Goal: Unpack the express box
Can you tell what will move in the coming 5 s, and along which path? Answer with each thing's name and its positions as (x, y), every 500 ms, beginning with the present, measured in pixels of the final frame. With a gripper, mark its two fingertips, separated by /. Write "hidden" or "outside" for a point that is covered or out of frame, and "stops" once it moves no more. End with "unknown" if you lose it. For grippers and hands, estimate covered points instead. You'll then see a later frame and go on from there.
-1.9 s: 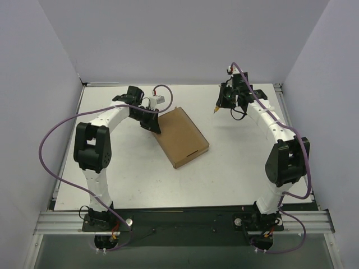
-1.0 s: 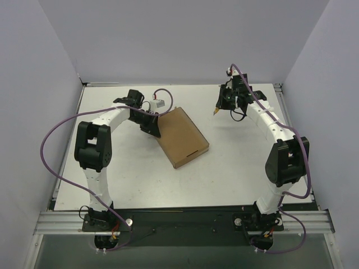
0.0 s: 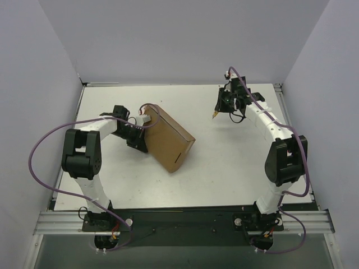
brown cardboard box: (168, 138) (175, 137) (173, 138) (175, 138) (175, 138) (176, 138) (176, 138) (169, 137) (165, 137) (161, 138) (151, 143)
yellow utility knife: (216, 113) (196, 115) (194, 115) (200, 114) (201, 114) (201, 114) (201, 114) (197, 119) (176, 121) (173, 121) (168, 127)
robot's left gripper: (147, 152)/(147, 152) (141, 158)/(141, 158) (151, 140)/(151, 140) (157, 145)/(157, 145) (153, 153)/(153, 153) (158, 144)/(158, 144) (159, 144)/(159, 144) (151, 151)/(151, 151) (143, 159)/(143, 159) (133, 157)/(133, 157) (118, 132)/(122, 137)
robot's right gripper: (216, 110)/(217, 110) (193, 114)/(195, 114) (193, 112)/(195, 111) (201, 112)/(202, 111) (201, 112)/(202, 111) (201, 112)/(202, 111) (201, 112)/(202, 111) (196, 117)/(197, 117) (174, 121)/(176, 121) (171, 122)/(173, 121) (166, 125)/(167, 124)

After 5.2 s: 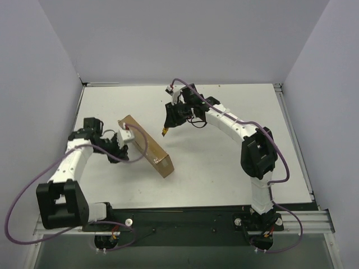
brown cardboard box: (146, 146) (148, 145) (150, 140) (154, 132) (154, 132) (154, 132) (155, 132) (161, 132) stops
yellow utility knife: (165, 129) (164, 129) (168, 123) (183, 108) hidden hidden hidden hidden hidden hidden (211, 112)
robot's left gripper: (128, 154)/(129, 160) (150, 164)/(149, 171) (172, 166)/(170, 172) (178, 158)/(177, 164) (135, 147)/(135, 147) (100, 113)/(100, 113) (122, 132)/(122, 132) (132, 136)/(132, 136) (133, 149)/(133, 149) (130, 99)/(138, 107) (166, 108)/(173, 116)
robot's right gripper: (165, 126)/(166, 126) (163, 127)/(164, 126) (164, 122)/(165, 121) (182, 104)/(184, 103) (208, 111)/(210, 110) (203, 128)/(205, 127) (190, 132)/(192, 131) (194, 125)/(196, 124) (198, 119)/(200, 118) (213, 104)/(215, 104) (211, 109)/(213, 108)

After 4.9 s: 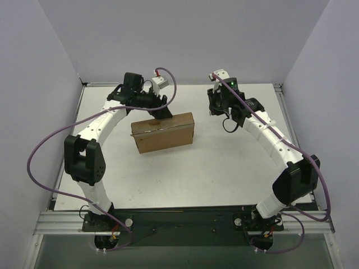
yellow utility knife: (211, 112) (204, 111) (196, 109) hidden hidden (187, 107) (187, 108) (186, 110) (187, 112) hidden hidden
robot's left gripper: (166, 108)/(172, 116) (166, 113)/(173, 117) (160, 115)/(167, 116) (168, 104)/(168, 104) (171, 115)/(171, 115) stops
robot's right gripper: (211, 108)/(213, 107) (206, 108)/(208, 108) (194, 101)/(196, 100) (191, 97)/(193, 97) (186, 100)/(188, 99) (186, 102)/(188, 101) (186, 104)/(188, 104) (186, 106)/(187, 105) (186, 107)/(188, 106) (188, 110)/(190, 110) (188, 113)/(190, 112)

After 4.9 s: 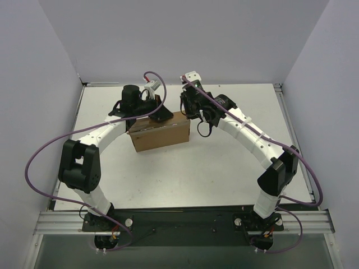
brown cardboard box: (160, 131) (160, 131) (160, 131) (161, 130) (161, 129) (161, 129) (161, 129) (166, 129) (180, 129) (190, 128) (189, 128)
yellow utility knife: hidden hidden hidden hidden hidden hidden (207, 105) (208, 116) (221, 117) (228, 121) (221, 126)
robot's left gripper: (173, 115)/(173, 115) (173, 115)/(173, 115) (174, 115)/(174, 115) (175, 116)/(175, 116) (175, 115)/(175, 115) (175, 110)/(177, 111) (149, 89)/(150, 89) (128, 130)/(128, 130) (160, 139)/(160, 139) (154, 128)/(154, 128) (163, 117)/(163, 117)
robot's right gripper: (188, 113)/(190, 112) (188, 115)/(190, 114) (188, 115)/(190, 115) (189, 118)/(191, 117) (199, 121)/(201, 120) (207, 114)/(209, 113) (204, 99)/(205, 97) (205, 114)/(207, 113) (221, 113)/(223, 112) (229, 121)/(231, 120) (219, 122)/(221, 121)

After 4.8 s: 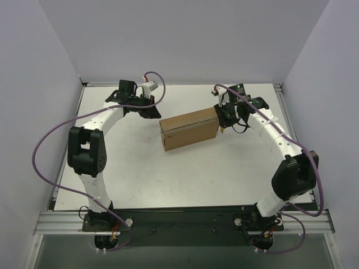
yellow utility knife: (223, 128) (218, 121) (215, 117) (214, 118) (213, 119) (212, 120) (216, 128) (216, 131) (216, 132) (199, 130) (182, 129)
robot's left gripper: (161, 116)/(161, 116) (163, 119)/(163, 119) (162, 126)/(162, 126) (158, 126)/(158, 126) (147, 104)/(152, 106) (156, 111)/(160, 114) (150, 118)/(155, 120) (161, 131)/(164, 133) (166, 140)/(167, 142) (168, 117)/(168, 117) (180, 119)/(180, 119)
robot's right gripper: (221, 125)/(222, 124) (217, 118)/(218, 117) (213, 114)/(215, 113) (211, 113)/(213, 112) (212, 117)/(214, 115) (210, 117)/(212, 117) (215, 125)/(217, 124) (215, 129)/(217, 128) (215, 129)/(216, 128) (198, 125)/(200, 123) (180, 122)/(182, 121)

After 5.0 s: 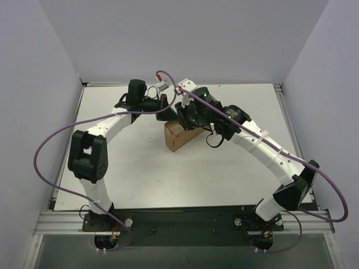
robot's right gripper: (180, 121)/(182, 120) (172, 122)/(174, 121) (170, 124)/(172, 123) (168, 124)/(170, 123) (168, 124)/(170, 122) (168, 124)/(169, 122) (168, 126)/(169, 124) (168, 124)/(170, 122) (169, 125)/(171, 123) stops

